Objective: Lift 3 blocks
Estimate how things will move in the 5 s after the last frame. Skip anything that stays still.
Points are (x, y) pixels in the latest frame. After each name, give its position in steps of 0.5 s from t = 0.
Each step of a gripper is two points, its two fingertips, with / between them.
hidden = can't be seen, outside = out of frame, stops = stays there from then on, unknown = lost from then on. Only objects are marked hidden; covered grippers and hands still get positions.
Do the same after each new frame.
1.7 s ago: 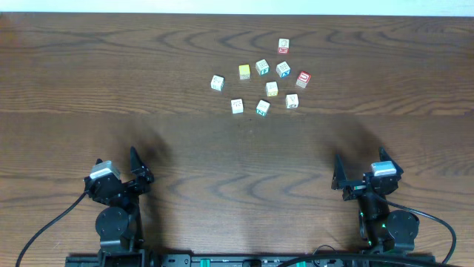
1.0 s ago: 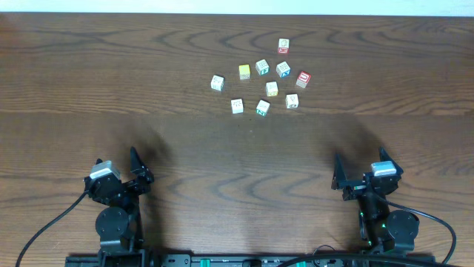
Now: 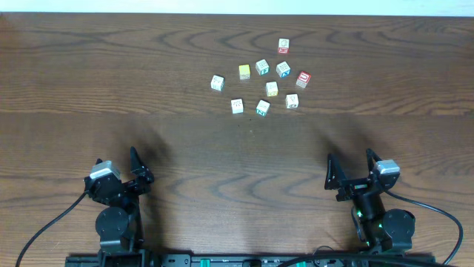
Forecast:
robot's left gripper: (107, 161)/(133, 149) (107, 161)/(133, 149) (107, 161)/(133, 149) (107, 161)/(133, 148) (123, 162)/(149, 151) (155, 136)/(179, 124) (168, 135)/(189, 123) (165, 131)/(185, 118) (156, 128)/(178, 115) (158, 97)/(182, 85) (171, 104)/(194, 93)
robot's right gripper: (330, 154)/(365, 150) (329, 154)/(365, 148) (321, 159)/(356, 150) (312, 134)/(347, 125) (285, 113)/(320, 101) (278, 122)/(310, 109) (283, 118)/(315, 110) (282, 104)/(313, 99) (283, 100)/(315, 95) (284, 101)/(305, 98) (288, 101)/(303, 99)

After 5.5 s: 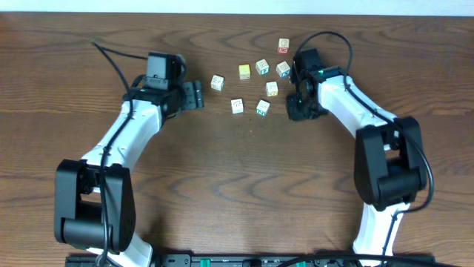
red letter block: hidden hidden (303, 79) (303, 79) (303, 79) (303, 79) (303, 79) hidden (301, 79) (304, 83) (315, 92)
robot's left gripper: (178, 99)/(202, 90) (191, 84)/(216, 77) (197, 89)/(220, 83) (206, 87)/(226, 83) (213, 84)/(230, 79) (208, 80)/(224, 74) (211, 83)/(222, 79) (211, 87)/(219, 84) (197, 111)/(206, 108) (211, 135)/(220, 134) (240, 148)/(250, 146)
robot's right gripper: (297, 115)/(302, 114) (273, 163)/(280, 162) (264, 174)/(280, 172) (258, 174)/(286, 171) (261, 176)/(286, 172) (276, 154)/(312, 151) (306, 100)/(340, 102) (293, 83)/(322, 83) (291, 80)/(311, 83) (295, 82)/(302, 83) (325, 82)/(333, 83)

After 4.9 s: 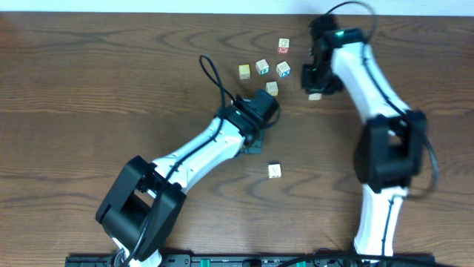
red letter block: (315, 92) hidden hidden (296, 171) stops
robot's left gripper: (238, 144)/(247, 143) (241, 154)/(250, 152) (242, 173)/(251, 172) (247, 177)/(255, 176) (258, 185)/(267, 184) (253, 183)/(268, 182) (254, 180)/(266, 179) (255, 174)/(267, 173) (251, 175)/(263, 173) (254, 174)/(262, 173) (253, 168)/(261, 167)
robot's right gripper: (313, 90)/(321, 91) (356, 99)/(365, 100) (313, 163)/(320, 163) (293, 171)/(299, 170) stops

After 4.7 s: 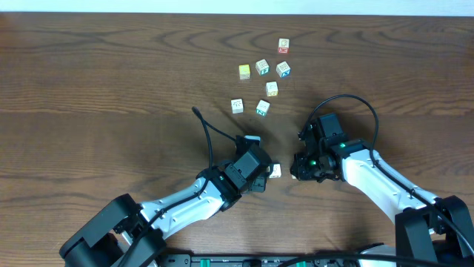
robot's left gripper: (254, 172)/(262, 171) (254, 165)/(264, 164) (250, 165)/(267, 163) (238, 165)/(256, 163) (229, 167)/(247, 165) (227, 168)/(246, 166) (224, 169)/(242, 167) (230, 169)/(232, 169) (242, 167)/(243, 167) (247, 172)/(249, 172) (250, 174)/(251, 174)
robot's right gripper: (294, 171)/(300, 171) (294, 171)/(300, 171) (294, 171)/(300, 171) (292, 169)/(299, 169) (286, 170)/(297, 169) (285, 168)/(297, 167) (298, 162)/(301, 162) (311, 162)/(311, 162) (305, 169)/(306, 169) (296, 172)/(297, 172) (295, 172)/(296, 172)

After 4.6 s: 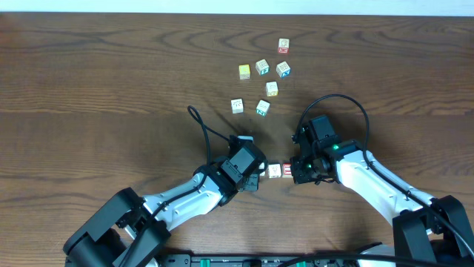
robot's left gripper: (248, 173)/(250, 172) (251, 174)/(252, 174) (252, 175)/(254, 174) (251, 174)/(253, 174) (251, 175)/(253, 175) (239, 165)/(243, 164) (241, 151)/(245, 150) (250, 155)/(253, 154) (256, 161)/(259, 161) (255, 163)/(258, 163) (258, 159)/(261, 159)

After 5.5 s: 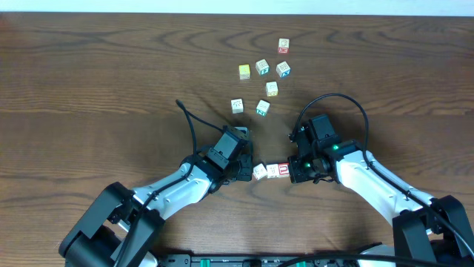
robot's left gripper: (248, 166)/(249, 165) (253, 161)/(255, 161) (259, 167)/(261, 166) (253, 168)/(255, 168) (231, 185)/(232, 185) (258, 193)/(259, 192) (261, 187)/(263, 187) (261, 188)/(262, 187) (260, 190)/(261, 189) (267, 191)/(268, 191) (265, 189)/(267, 189)

